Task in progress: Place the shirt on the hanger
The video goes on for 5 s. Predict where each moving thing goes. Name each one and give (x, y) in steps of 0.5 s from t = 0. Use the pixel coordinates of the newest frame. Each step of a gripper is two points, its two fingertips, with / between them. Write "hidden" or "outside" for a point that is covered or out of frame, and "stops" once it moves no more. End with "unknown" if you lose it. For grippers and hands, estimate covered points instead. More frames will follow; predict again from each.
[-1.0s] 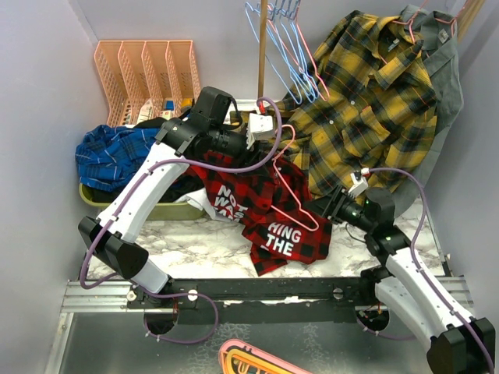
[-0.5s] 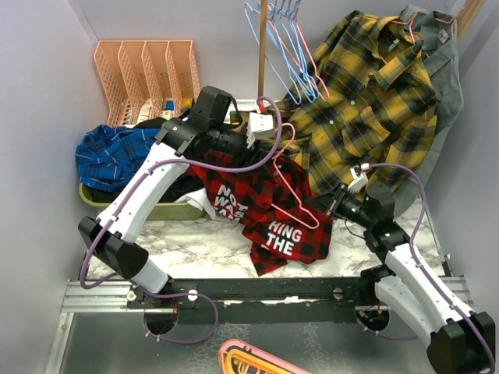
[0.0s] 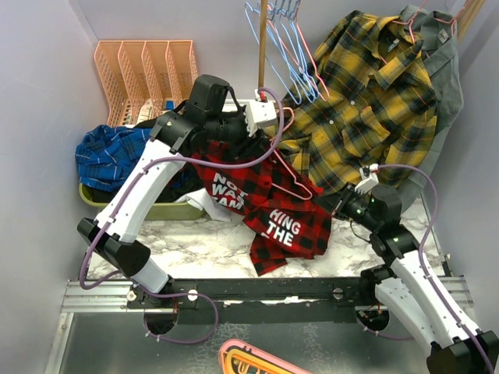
pink wire hanger: (264, 158) (264, 155) (267, 153) (270, 154) (269, 160) (265, 167) (260, 173) (260, 172) (266, 171) (269, 164) (272, 164)
robot's left gripper: (262, 141)/(264, 150) (262, 139)/(265, 148) (268, 137)/(272, 146) (277, 137)/(280, 145) (271, 144)/(275, 152) (265, 150)/(267, 159) (264, 157)/(264, 167) (264, 151)/(263, 161) (273, 152)/(274, 162) (278, 148)/(280, 158) (278, 145)/(280, 155)
robot's right gripper: (316, 199)/(316, 199) (322, 185)/(322, 185) (314, 168)/(314, 168) (303, 172)/(312, 170) (317, 168)/(339, 161) (319, 186)/(332, 175) (305, 196)/(308, 181) (290, 213)/(288, 204) (286, 203)/(285, 198) (282, 187)/(282, 185) (285, 181)/(285, 181)

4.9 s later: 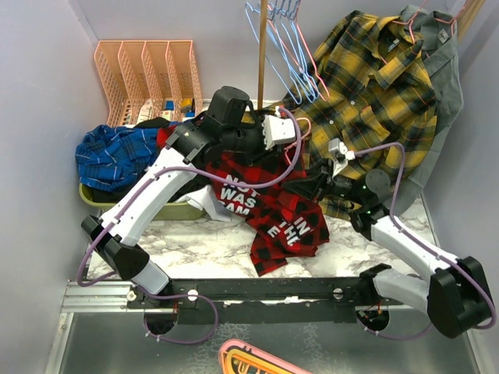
red plaid shirt with white lettering: (261, 196) (271, 198) (270, 197) (270, 196) (274, 191) (285, 178) (305, 154) (331, 126) (328, 113) stops
pink wire hanger: (270, 163) (282, 168) (291, 171) (300, 175) (311, 167) (324, 141) (347, 97) (371, 56) (365, 33) (366, 42) (366, 47)
robot's left gripper: (278, 147)/(280, 157) (262, 129)/(271, 161) (215, 120)/(228, 149) (218, 138)/(227, 166) (189, 93)/(217, 110) (166, 104)/(195, 113) (165, 107)/(194, 116) (167, 108)/(195, 118) (168, 110)/(196, 120) stops
robot's right gripper: (283, 182)/(283, 182) (299, 185)/(299, 185) (305, 197)/(305, 196) (312, 191)/(312, 191) (322, 191)/(323, 191) (334, 151)/(334, 151) (366, 103)/(366, 103) (378, 69)/(378, 69) (377, 39)/(378, 38) (366, 47)/(367, 47) (361, 85)/(388, 92)

